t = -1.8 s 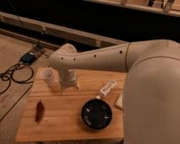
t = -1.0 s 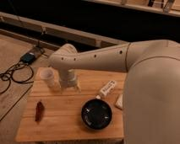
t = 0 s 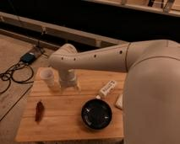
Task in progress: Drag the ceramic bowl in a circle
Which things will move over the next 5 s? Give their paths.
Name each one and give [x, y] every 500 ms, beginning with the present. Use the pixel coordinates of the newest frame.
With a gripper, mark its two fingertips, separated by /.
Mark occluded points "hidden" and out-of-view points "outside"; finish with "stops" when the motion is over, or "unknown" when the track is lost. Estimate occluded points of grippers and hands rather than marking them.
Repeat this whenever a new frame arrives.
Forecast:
black ceramic bowl: [97, 115] [97, 115] [97, 115] [97, 115] [97, 115] [97, 115] [97, 115] [97, 115] [96, 114] [96, 109] [96, 101]
robot's right gripper: [63, 95]/[80, 93] [63, 95]/[80, 93] [74, 94]/[91, 95] [79, 100]/[94, 103] [78, 101]/[94, 105] [76, 103]/[91, 107] [74, 105]/[89, 107] [75, 106]/[91, 107] [77, 109]/[88, 109] [83, 107]/[85, 107] [83, 103]/[84, 103]

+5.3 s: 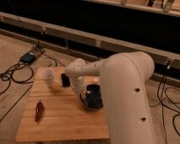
black ceramic bowl: [94, 97] [82, 90] [69, 93] [68, 106] [80, 116] [96, 111] [96, 100] [88, 93] [77, 97] [69, 107] [75, 107]
robot's right gripper: [81, 100]/[82, 99] [69, 94]/[70, 94] [56, 98]/[57, 97] [51, 110]/[52, 110] [64, 115]/[65, 115] [81, 110]/[82, 110] [84, 99]/[85, 99] [76, 93]/[77, 93] [59, 95]/[60, 95] [51, 109]/[52, 109] [60, 116]/[61, 116]

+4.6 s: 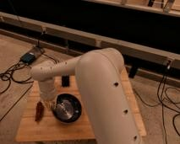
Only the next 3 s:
black ceramic bowl: [67, 109] [77, 106] [87, 104] [97, 102] [85, 97] [81, 99] [81, 99]
robot's right gripper: [52, 111]/[53, 111] [63, 117]/[64, 116] [78, 112]/[79, 112] [83, 102]/[84, 102] [72, 100]/[73, 100] [66, 107]/[71, 104] [66, 106]/[72, 104]

